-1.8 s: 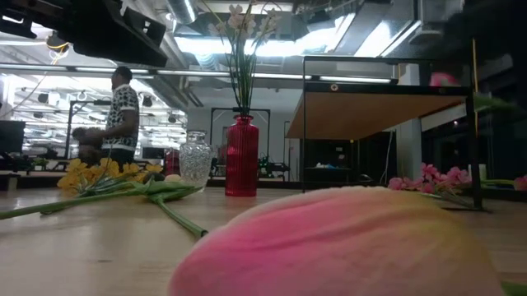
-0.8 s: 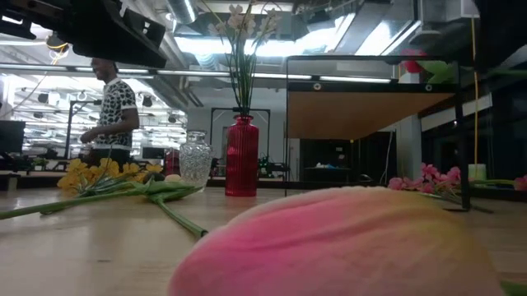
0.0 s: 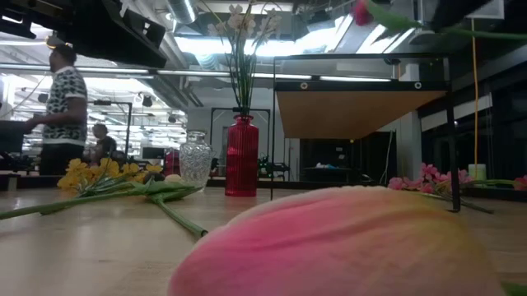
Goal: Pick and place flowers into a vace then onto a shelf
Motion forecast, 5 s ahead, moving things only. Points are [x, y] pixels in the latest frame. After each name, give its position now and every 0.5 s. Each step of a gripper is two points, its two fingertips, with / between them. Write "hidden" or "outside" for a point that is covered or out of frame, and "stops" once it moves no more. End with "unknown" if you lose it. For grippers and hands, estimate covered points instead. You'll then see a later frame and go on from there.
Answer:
red tulip: [424, 25] [461, 15] [387, 45] [329, 33] [272, 21] [269, 24] [268, 25] [268, 25] [268, 25] [264, 25] [252, 25]
robot's left gripper: [162, 64]/[162, 64] [170, 47]/[169, 47] [172, 24]/[171, 24] outside outside outside outside outside outside outside outside
robot's right gripper: [438, 19]/[438, 19] outside outside outside outside outside outside outside outside outside outside

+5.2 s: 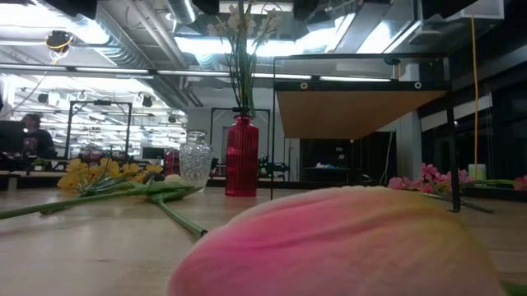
red tulip: [242, 25] [212, 25] [183, 25] [191, 25] [198, 25] [202, 27] [208, 30] [209, 34] [222, 35] [227, 36] [223, 43]
white flower bunch: [243, 53] [243, 53] [243, 53] [243, 53] [243, 53] [243, 53] [244, 53] [251, 52] stops
robot's left gripper: outside outside outside outside [192, 1]/[192, 0] outside [204, 13]/[204, 13] [208, 24]/[208, 23] [224, 31]/[225, 30] [231, 44]/[231, 44] [231, 45]/[231, 44]

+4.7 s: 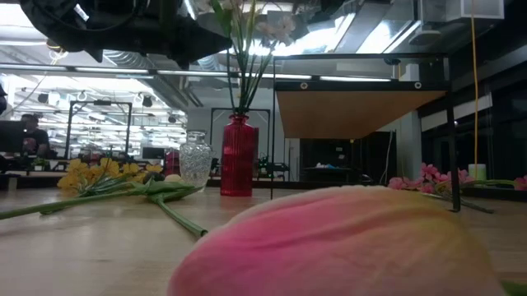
red tulip: [226, 37] [221, 47] [221, 56] stops
robot's left gripper: [231, 44]/[231, 44] [231, 46]/[232, 43] [227, 74]/[228, 69] [216, 76]/[216, 72] [192, 61]/[188, 57] [157, 26]/[152, 25] [146, 24]/[146, 24] [142, 14]/[142, 14] stops
robot's right gripper: outside outside outside outside outside outside outside [373, 17]/[373, 17] [407, 20]/[407, 21] [420, 45]/[420, 45] [455, 92]/[457, 92]

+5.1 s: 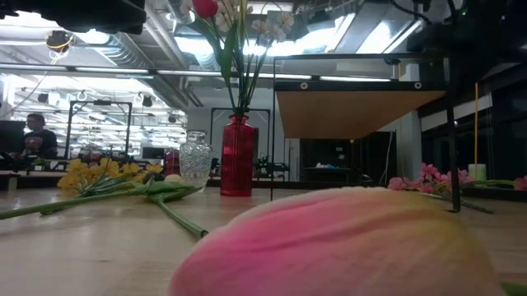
pink flower bunch: [445, 185] [445, 185] [445, 185] [445, 185] [445, 185] [445, 185] [445, 185] [442, 184] [440, 179] [438, 134] [396, 69]
robot's right gripper: [455, 98]/[459, 98] [451, 123]/[478, 126] [452, 150]/[484, 154] [447, 175]/[479, 181] [443, 184]/[474, 191] [439, 189]/[469, 195] [449, 196]/[471, 200] [462, 199]/[463, 199] [454, 184]/[454, 184] [451, 133]/[451, 133] [399, 81]/[399, 81]

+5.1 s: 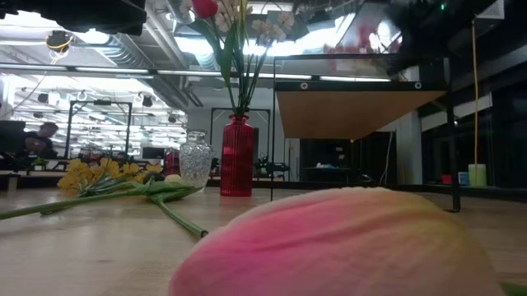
pink flower bunch: [385, 56] [375, 14] [397, 4] [424, 2] [403, 3] [362, 7] [334, 7] [306, 8] [278, 8] stops
robot's left gripper: [143, 17]/[142, 17] [148, 11]/[147, 10] outside outside outside outside outside outside outside outside outside
robot's right gripper: [389, 66]/[389, 66] [386, 13]/[386, 13] outside outside outside outside outside outside outside outside outside

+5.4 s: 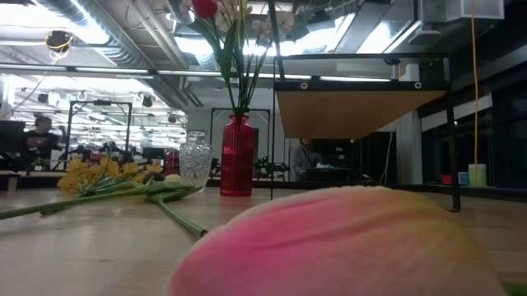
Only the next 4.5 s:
pink flower bunch: [273, 8] [257, 8] [231, 8] [224, 12] [217, 16] [221, 21] [226, 24] [227, 30] [227, 37] [228, 44]
robot's left gripper: outside outside outside outside [217, 1]/[217, 1] [227, 13]/[227, 13] [232, 17]/[232, 17] [231, 9]/[231, 9] [229, 23]/[229, 23] [231, 48]/[231, 48]
robot's right gripper: outside outside outside outside outside outside outside outside outside [280, 3]/[281, 3]

